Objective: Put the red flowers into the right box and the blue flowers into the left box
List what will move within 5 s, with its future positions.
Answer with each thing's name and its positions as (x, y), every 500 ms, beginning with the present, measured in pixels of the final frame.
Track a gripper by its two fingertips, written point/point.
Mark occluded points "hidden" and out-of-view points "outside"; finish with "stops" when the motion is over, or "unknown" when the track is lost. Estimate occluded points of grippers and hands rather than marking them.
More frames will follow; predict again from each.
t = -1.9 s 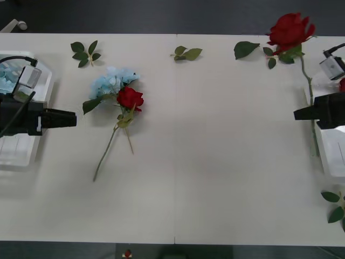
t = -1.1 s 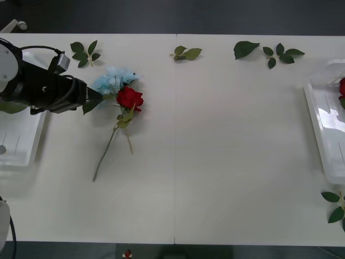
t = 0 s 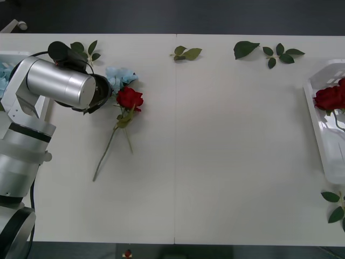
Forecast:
blue hydrangea: (115, 100) (117, 100) (120, 98) (117, 104) (95, 116) (90, 132) (86, 147) (85, 150) stops
red rose: (121, 124) (122, 124) (123, 124) (125, 127) (129, 133) stops
robot's left gripper: (110, 89)/(88, 102) (115, 97)/(93, 108) (117, 97)/(110, 99) (112, 104)/(112, 104) (85, 110)/(85, 110) (76, 105)/(69, 110) (81, 105)/(58, 118) (92, 134)/(68, 135) (74, 144)/(48, 139) (90, 153)/(65, 145) (94, 156)/(69, 149)
robot's right gripper: outside (327, 113)/outside (276, 103)/(289, 101) (273, 120)/(270, 105) (264, 138)/(256, 114) (257, 141)/(248, 115) (256, 139)/(248, 113) stops

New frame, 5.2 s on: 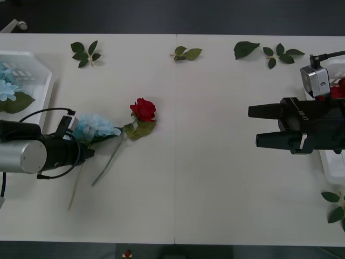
blue hydrangea: (86, 150) (78, 136) (50, 98) (15, 54) hidden hidden hidden hidden hidden hidden hidden
robot's left gripper: (92, 152)/(72, 148) (89, 150)/(89, 150) (57, 102)/(57, 102) outside outside outside outside outside outside (65, 103)/(43, 89) (119, 141)/(99, 125)

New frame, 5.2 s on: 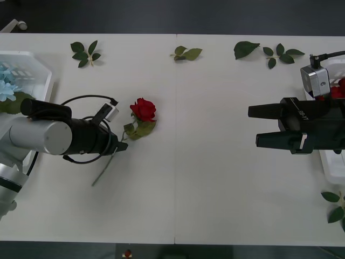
red rose: (129, 133) (129, 123) (129, 114) (126, 98) (124, 64) (159, 62) (189, 61) (199, 63) (205, 66) (186, 67) (195, 61)
robot's left gripper: (126, 145)/(107, 131) (122, 142)/(114, 136) (124, 138)/(124, 138) (118, 110)/(117, 110) (111, 77)/(111, 77) (158, 75)/(158, 75) (193, 83)/(193, 83) (207, 88)/(207, 88) (207, 88)/(207, 88) (201, 88)/(197, 87) (149, 111)/(146, 102)
robot's right gripper: (256, 137)/(248, 112) (256, 137)/(248, 112) (256, 137)/(248, 112) (256, 137)/(248, 112) (258, 137)/(251, 113) (239, 143)/(232, 126) (211, 135)/(212, 121) (196, 135)/(201, 121) (198, 128)/(200, 122) (199, 125)/(199, 125) (201, 117)/(201, 117)

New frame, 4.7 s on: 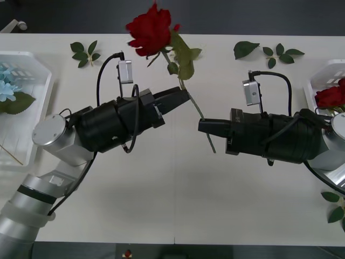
red rose: (174, 67) (209, 57) (281, 51) (330, 62) hidden hidden hidden hidden hidden hidden hidden
robot's left gripper: (186, 93)/(181, 90) (123, 124)/(120, 112) (85, 122)/(83, 108) (87, 120)/(89, 105) (87, 126)/(88, 112) stops
robot's right gripper: (198, 123)/(198, 123) (219, 108)/(219, 108) (300, 98)/(300, 98) outside outside outside outside (325, 110)/(334, 110) (284, 119)/(285, 95) (280, 133)/(277, 106) (276, 130)/(266, 103)

